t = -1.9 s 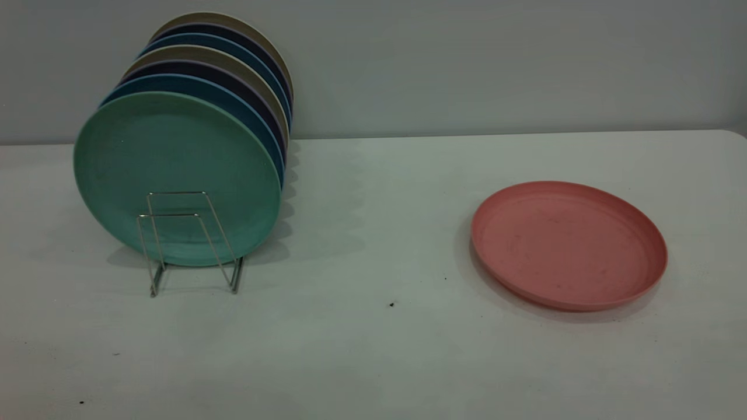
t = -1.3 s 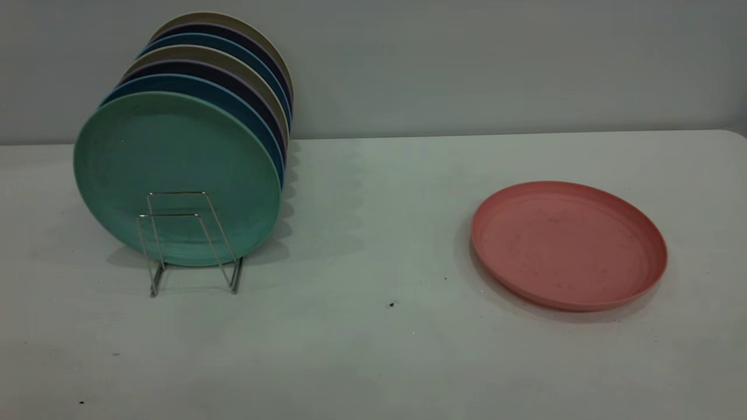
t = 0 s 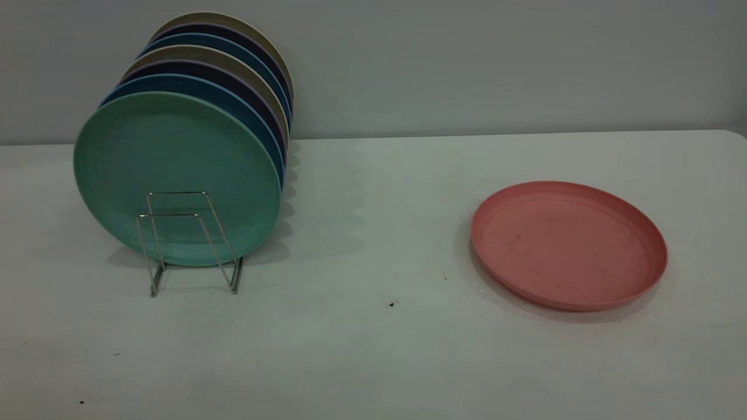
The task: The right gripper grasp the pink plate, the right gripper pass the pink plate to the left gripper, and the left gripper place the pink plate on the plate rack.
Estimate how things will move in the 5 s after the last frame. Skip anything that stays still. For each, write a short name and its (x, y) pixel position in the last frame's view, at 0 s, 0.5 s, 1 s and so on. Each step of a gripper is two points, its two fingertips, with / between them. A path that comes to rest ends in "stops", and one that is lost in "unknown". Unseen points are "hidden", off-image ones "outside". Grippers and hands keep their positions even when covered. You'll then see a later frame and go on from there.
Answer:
pink plate: (568, 245) (568, 245) (568, 245) (568, 245) (568, 245) (568, 245) (568, 245) (555, 243) (529, 239) (502, 235) (476, 235)
robot's left gripper: outside outside outside outside/(22, 23) outside/(22, 21) outside/(22, 22) outside/(23, 24) (0, 58)/(27, 33) (8, 72)/(33, 44) (91, 137)/(118, 105) (181, 185)/(205, 156)
robot's right gripper: outside outside outside (677, 150)/(719, 154) (679, 179)/(710, 195) (673, 223)/(700, 239) (645, 249)/(670, 265) (632, 253)/(642, 259) (622, 256)/(623, 257) (605, 254)/(606, 255) (553, 248)/(553, 249)

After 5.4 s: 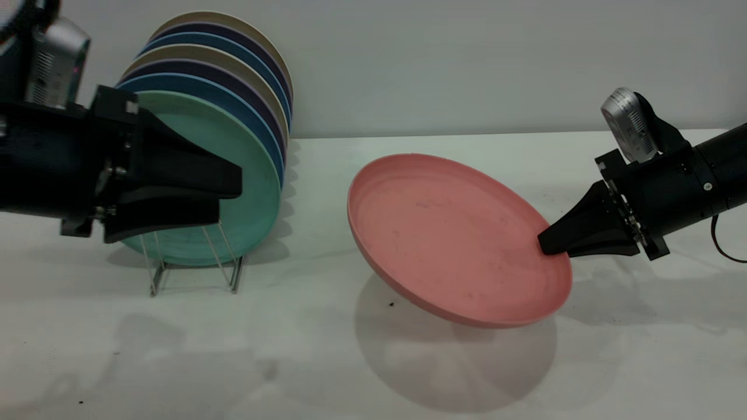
pink plate: (460, 240) (424, 269) (374, 253) (317, 245) (288, 248) (265, 250) (232, 236) (171, 174) (111, 111) (112, 99) (126, 96)
robot's left gripper: (219, 208)/(239, 182) (244, 202)/(261, 173) (239, 210)/(257, 183) (238, 215)/(257, 188) (239, 217)/(244, 210) (230, 228)/(236, 222) (200, 182)/(206, 180) (128, 110)/(128, 117) (125, 43)/(122, 54) (138, 14)/(136, 26) (156, 32)/(154, 43)
robot's right gripper: (545, 247)/(546, 248) (514, 264)/(515, 265) (463, 253)/(464, 254) (438, 214)/(439, 215) (395, 207)/(397, 209) (429, 165)/(449, 199) (568, 260)/(592, 281) (597, 287)/(609, 295) stops

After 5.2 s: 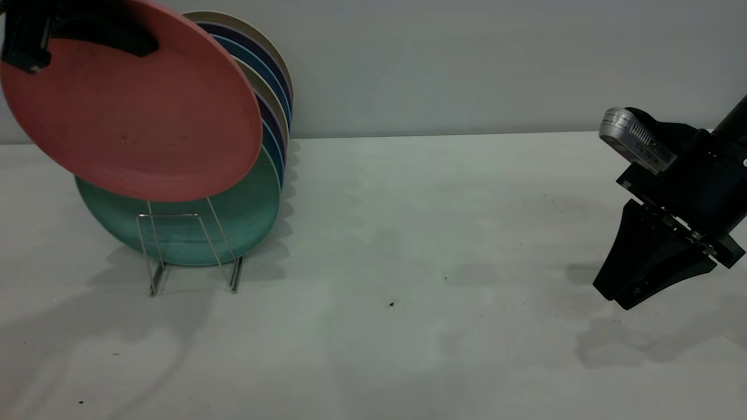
pink plate: (131, 94) (127, 121) (138, 145) (152, 169) (167, 193) (167, 200) stops
robot's left gripper: (156, 32)/(154, 43) (152, 53)/(150, 64) (161, 88)/(159, 98) (161, 101)/(159, 111) (157, 99)/(153, 124) (134, 114)/(130, 137) (115, 71)/(123, 101) outside outside outside outside
robot's right gripper: (601, 291)/(614, 299) (602, 291)/(615, 299) (602, 291)/(615, 299) (603, 292)/(616, 300) (603, 292)/(616, 300) (603, 292)/(616, 300) (603, 292)/(616, 300) (678, 224)/(696, 225) outside outside outside

